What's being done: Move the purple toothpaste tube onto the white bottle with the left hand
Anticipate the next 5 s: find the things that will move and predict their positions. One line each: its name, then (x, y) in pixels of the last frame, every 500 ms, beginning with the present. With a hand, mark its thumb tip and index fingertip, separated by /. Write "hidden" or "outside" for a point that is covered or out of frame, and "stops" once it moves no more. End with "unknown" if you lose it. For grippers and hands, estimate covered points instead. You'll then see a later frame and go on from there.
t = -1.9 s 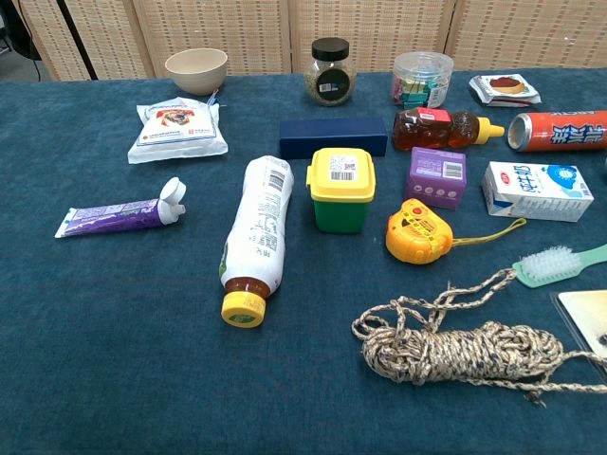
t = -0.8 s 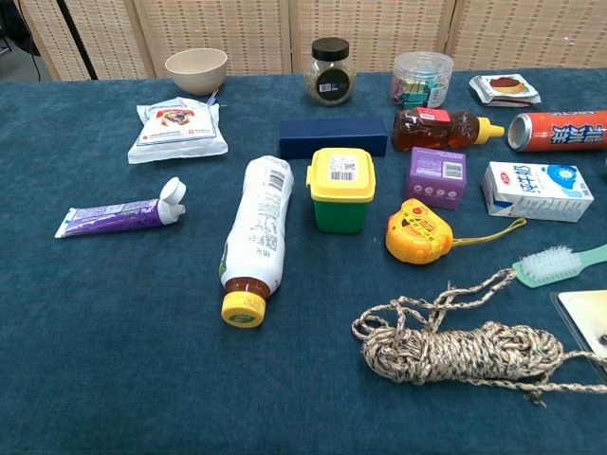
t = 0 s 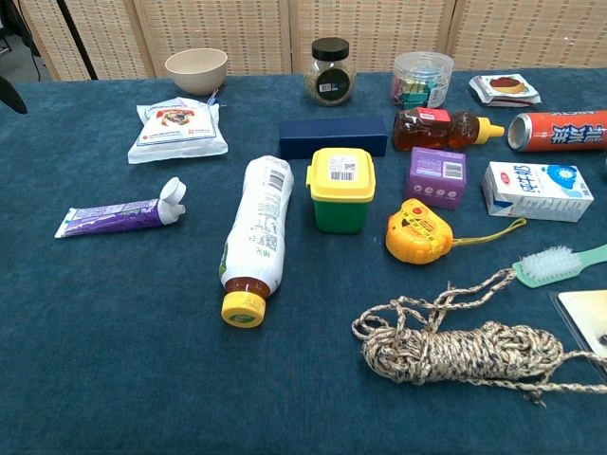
purple toothpaste tube: (125, 214) (125, 214) (125, 214) (125, 214) (125, 214) (125, 214) (122, 222) (115, 192) (92, 145) (91, 120) (126, 100)
left robot hand: (0, 152)/(25, 112) (75, 181)/(101, 143) (109, 206)/(133, 172) (134, 217)/(152, 187) (142, 221)/(157, 193) (140, 226)/(156, 198) (141, 227)/(151, 204) (133, 197)/(146, 173) (114, 150)/(132, 128) (113, 130)/(139, 108) (149, 112)/(180, 91)

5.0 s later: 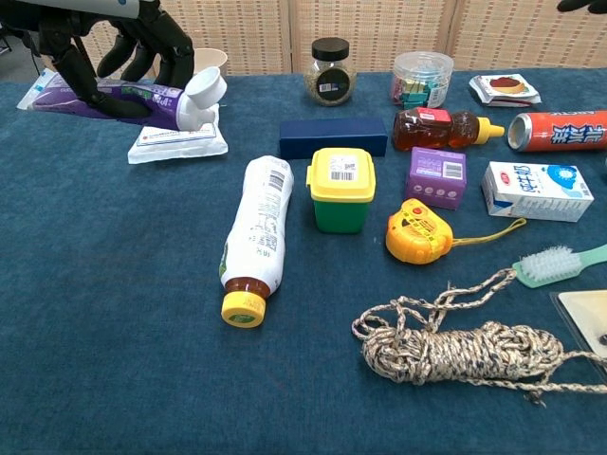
purple toothpaste tube: (126, 100) (162, 89) (204, 95) (234, 100) (257, 103) (269, 110) (279, 115) (279, 112) (275, 111) (265, 107) (257, 100)
left robot hand: (149, 112)/(180, 91) (185, 97)/(217, 78) (224, 103)/(255, 84) (253, 109)/(282, 91) (275, 113)/(303, 94) (285, 121)/(313, 102) (295, 124)/(322, 105) (296, 123)/(321, 103) (291, 121)/(315, 102) (286, 117)/(311, 96) (282, 109)/(306, 88)
right robot hand: (605, 133)/(559, 9) (538, 181)/(471, 52) (494, 179)/(432, 62) (466, 180)/(403, 68) (441, 187)/(379, 78) (426, 188)/(365, 80) (416, 192)/(356, 85) (414, 198)/(353, 93) (414, 206)/(353, 102) (410, 214)/(354, 119) (400, 214)/(349, 129)

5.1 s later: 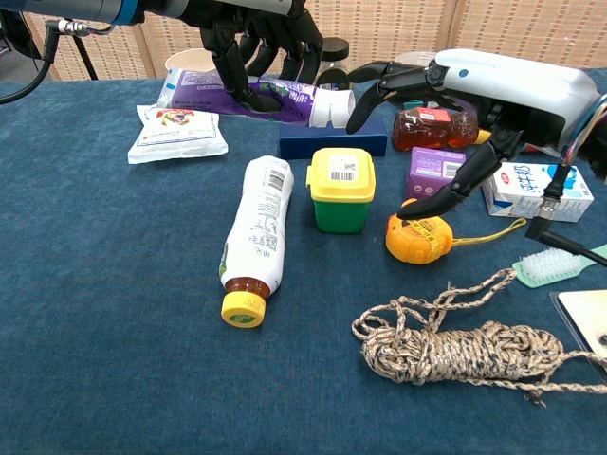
purple toothpaste tube: (256, 99) (252, 97) (234, 93) (241, 83) (240, 74) (251, 69) (283, 71) (311, 77) (337, 83) (364, 87) (372, 87)
left robot hand: (281, 107)/(305, 86) (277, 105)/(301, 84) (257, 102)/(279, 79) (262, 89)/(282, 65) (263, 79)/(282, 56) (275, 74)/(292, 50) (306, 78)/(322, 53) (335, 84)/(350, 58) (361, 90)/(376, 64) (387, 93)/(401, 68) (396, 94)/(409, 68)
right robot hand: (398, 214)/(348, 131) (406, 204)/(351, 100) (450, 172)/(410, 43) (474, 119)/(448, 26) (531, 0)/(490, 6) (541, 0)/(493, 0) (550, 0)/(458, 0) (528, 0)/(450, 0) (515, 0)/(449, 0) (508, 0)/(446, 0) (509, 0)/(442, 0)

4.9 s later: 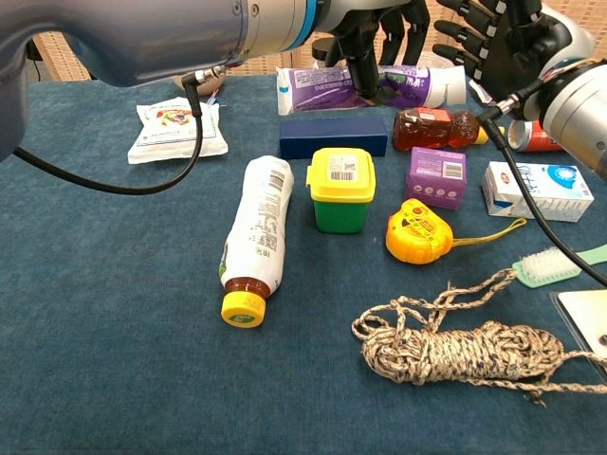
purple toothpaste tube: (371, 87) (377, 86) (385, 87) (391, 90) (393, 89) (394, 85) (392, 81) (357, 79) (299, 108) (281, 144) (269, 162)
left robot hand: (395, 94)/(408, 68) (402, 92)/(414, 67) (410, 93)/(422, 69) (415, 96)/(428, 72) (419, 94)/(431, 70) (419, 92)/(432, 67) (418, 87)/(431, 62) (383, 84)/(397, 59) (324, 111)/(340, 87) (301, 136)/(324, 111) (257, 100)/(290, 74)
right robot hand: (507, 0)/(443, 0) (514, 0)/(440, 0) (510, 0)/(435, 0) (506, 0)/(432, 0) (509, 0)/(434, 0) (512, 0)/(437, 0) (520, 0)/(441, 0) (545, 0)/(466, 0) (590, 0)/(506, 0) (602, 0)/(521, 0) (605, 19)/(546, 0)

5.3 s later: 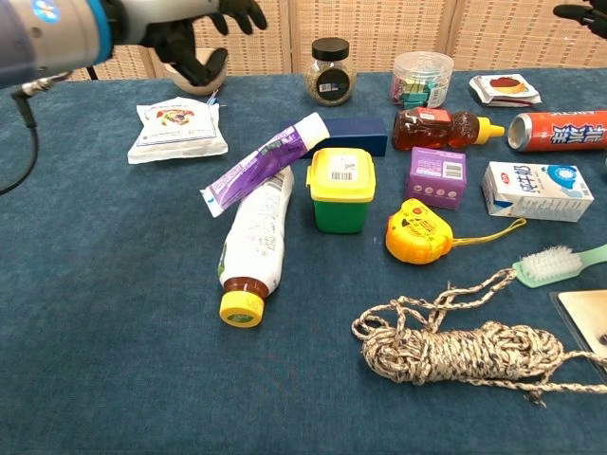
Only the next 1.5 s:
left robot hand: (224, 53)/(263, 27) (54, 34)/(104, 25) outside outside
right robot hand: (605, 38)/(564, 0) (586, 70)/(604, 0) outside outside

